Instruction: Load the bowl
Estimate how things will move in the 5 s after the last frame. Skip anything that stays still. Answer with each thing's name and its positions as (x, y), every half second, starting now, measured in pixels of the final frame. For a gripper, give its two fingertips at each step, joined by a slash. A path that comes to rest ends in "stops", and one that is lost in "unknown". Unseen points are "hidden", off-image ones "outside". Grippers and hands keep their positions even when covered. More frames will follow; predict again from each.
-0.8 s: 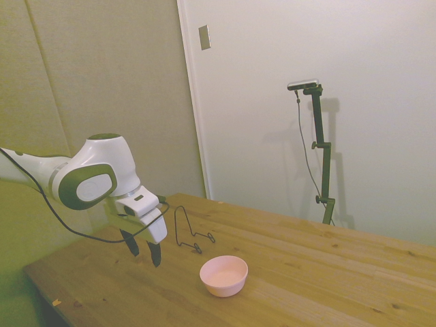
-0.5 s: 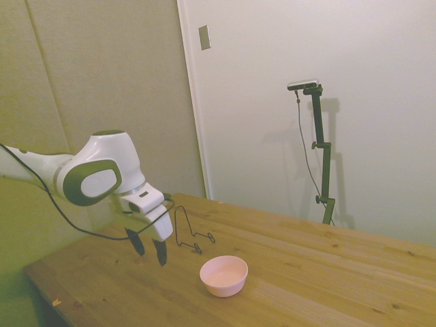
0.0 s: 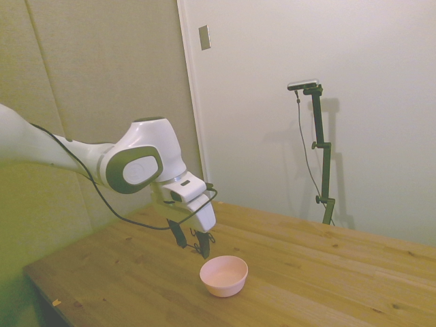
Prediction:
pink bowl: (224, 276) (224, 276) (224, 276) (224, 276) (223, 274) (221, 262) (215, 231) (205, 209) (194, 208) (191, 212) (191, 217)
robot gripper: (184, 248)/(206, 260) (197, 259)/(216, 271) (200, 263)/(216, 274) (203, 268)/(215, 275) (207, 269)/(212, 274) (205, 255)/(208, 258) (198, 222)/(201, 225) (189, 200)/(191, 203) (179, 197)/(181, 200) (177, 200)/(180, 202) (178, 204)/(181, 206)

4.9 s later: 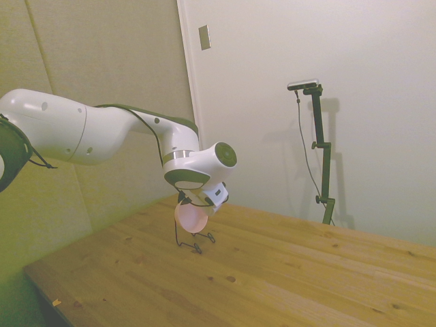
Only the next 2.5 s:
pink bowl: (191, 216) (191, 219) (192, 222) (192, 225) stops
robot gripper: (178, 203)/(181, 205) (178, 206)/(181, 208) (179, 209)/(182, 211) (179, 211)/(182, 213) (179, 209)/(184, 214) (179, 207)/(187, 214)

